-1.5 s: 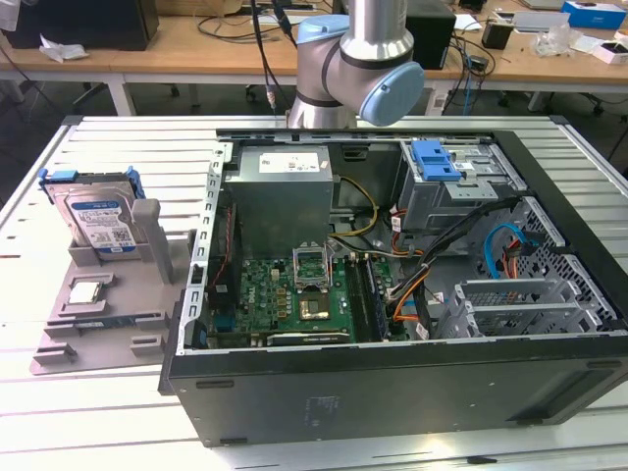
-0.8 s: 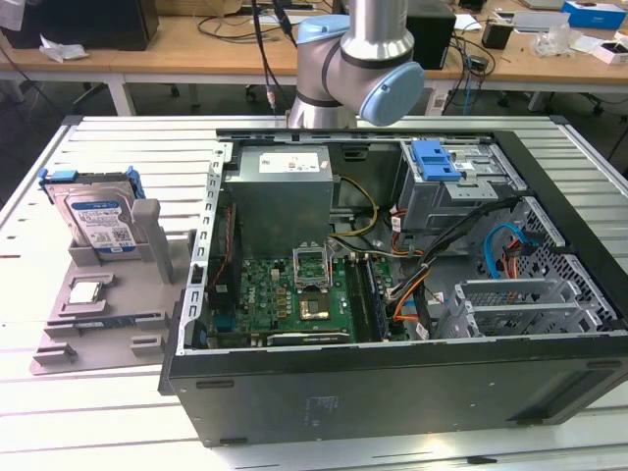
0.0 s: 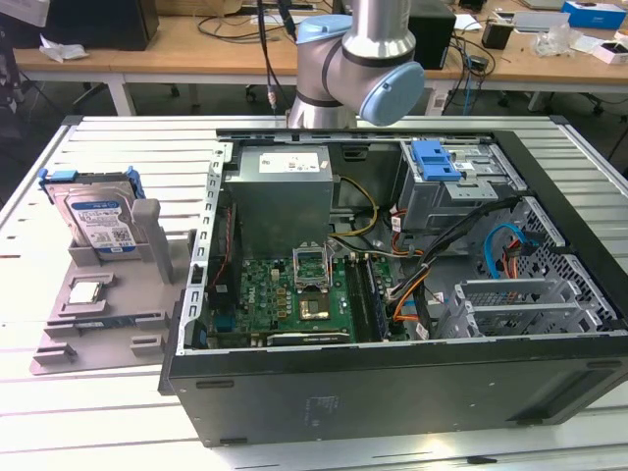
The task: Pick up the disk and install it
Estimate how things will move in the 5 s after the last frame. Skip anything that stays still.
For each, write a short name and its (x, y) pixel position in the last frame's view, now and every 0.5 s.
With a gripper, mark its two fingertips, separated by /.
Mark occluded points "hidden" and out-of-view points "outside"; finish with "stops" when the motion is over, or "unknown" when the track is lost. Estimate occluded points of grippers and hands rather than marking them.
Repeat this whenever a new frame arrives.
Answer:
gripper: (16, 139)/outside (21, 138)/outside (33, 138)/(11, 163) (36, 140)/(14, 165) (36, 140)/(15, 165) (37, 141)/(15, 166) (41, 147)/(20, 172) (46, 151)/(28, 176) (55, 154)/(38, 178) (60, 151)/(45, 175) (65, 154)/(50, 177)

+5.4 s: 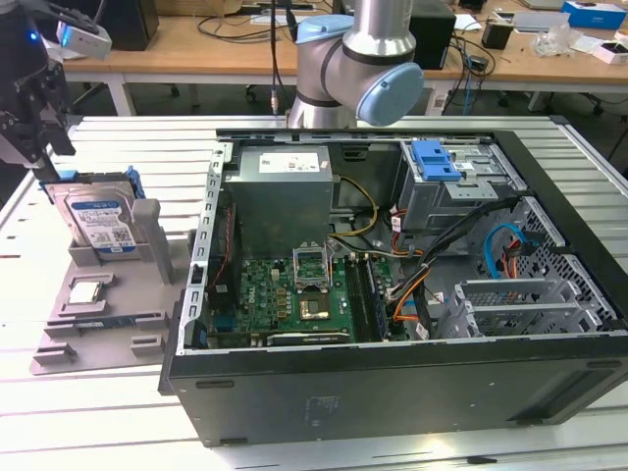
gripper: (68, 157)/(53, 180) (71, 161)/(57, 185) (76, 167)/(63, 191) (80, 172)/(68, 196) (84, 177)/(74, 200) (88, 182)/(79, 206) (92, 187)/(85, 211) (95, 190)/(87, 213) stops

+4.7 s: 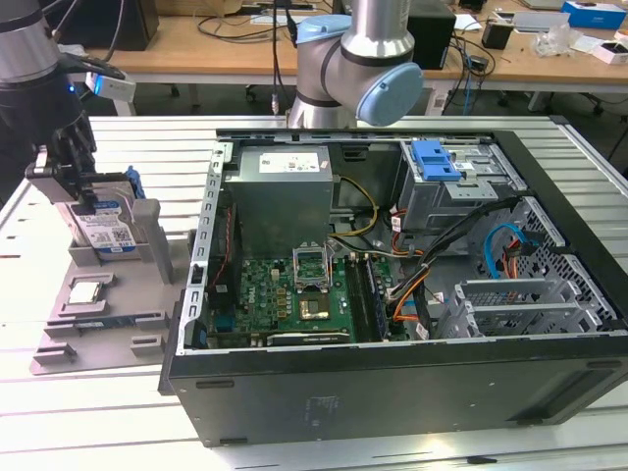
hard disk in blue caddy: (99, 215) (99, 214) (99, 213) (99, 213) (99, 212) (98, 210) (97, 208) (95, 204) (94, 201) (93, 198) (91, 194)
gripper: (97, 191)/(90, 214) (96, 193)/(90, 213) (96, 196)/(91, 210) (95, 196)/(91, 210) (95, 196)/(91, 210) (95, 196)/(90, 210) (93, 192)/(89, 206) (91, 188)/(87, 202) (90, 184)/(85, 199) (88, 181)/(84, 195) (86, 177)/(82, 191)

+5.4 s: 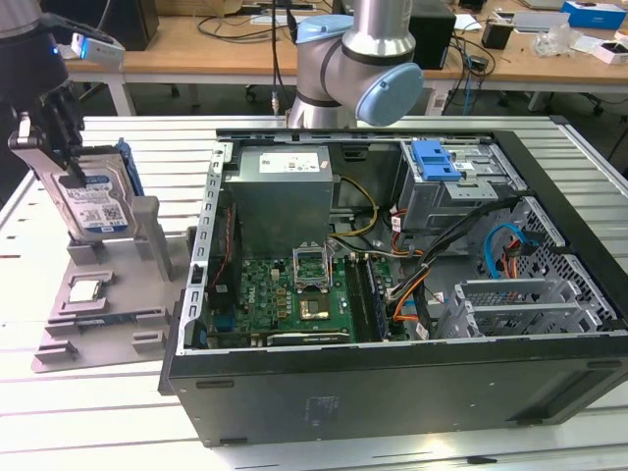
hard disk in blue caddy: (90, 191) (88, 188) (86, 183) (84, 178) (81, 172) (79, 168) (78, 164) (67, 162) (59, 159) (56, 153) (53, 146)
gripper: (85, 174)/(80, 188) (83, 169)/(78, 183) (82, 165)/(76, 179) (79, 159)/(73, 173) (76, 153)/(70, 166) (74, 148)/(68, 162) (72, 142)/(66, 156) (70, 137)/(64, 151) (67, 130)/(61, 144) (64, 124)/(58, 138) (60, 115)/(54, 128)

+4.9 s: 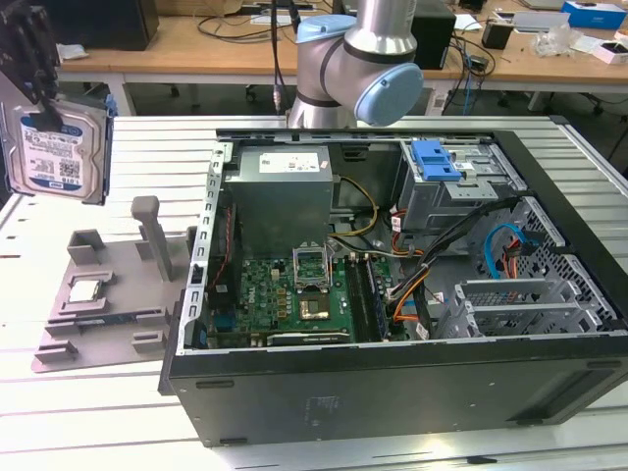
hard disk in blue caddy: (54, 148) (49, 138) (45, 128) (41, 120) (37, 111) (33, 102) (29, 94) (25, 86) (21, 78) (17, 70) (13, 62)
gripper: (61, 117)/(55, 130) (57, 107)/(50, 121) (52, 96)/(45, 109) (48, 87)/(40, 100) (44, 79)/(36, 92) (40, 71)/(32, 83) (35, 60)/(27, 73) (31, 51)/(23, 63) (27, 42)/(18, 54) (23, 32)/(13, 44) (18, 21)/(8, 32)

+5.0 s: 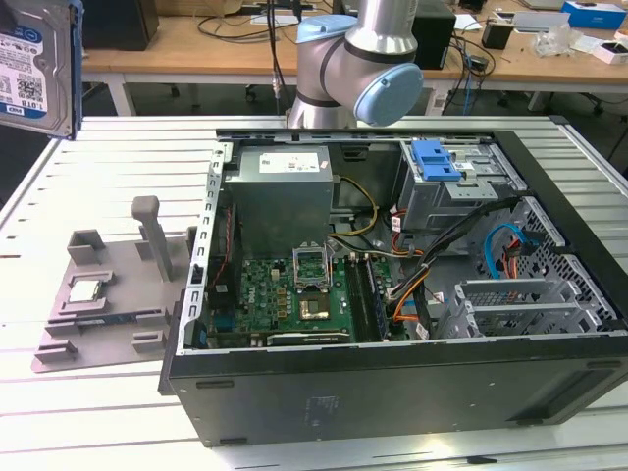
hard disk in blue caddy: (13, 62) (8, 51) (4, 42) (2, 32) (2, 29) (2, 25) (3, 21) (7, 18) (26, 17) (46, 17) (62, 17)
gripper: (18, 21)/(8, 32) (13, 10)/(3, 21) outside outside outside outside outside outside outside outside outside

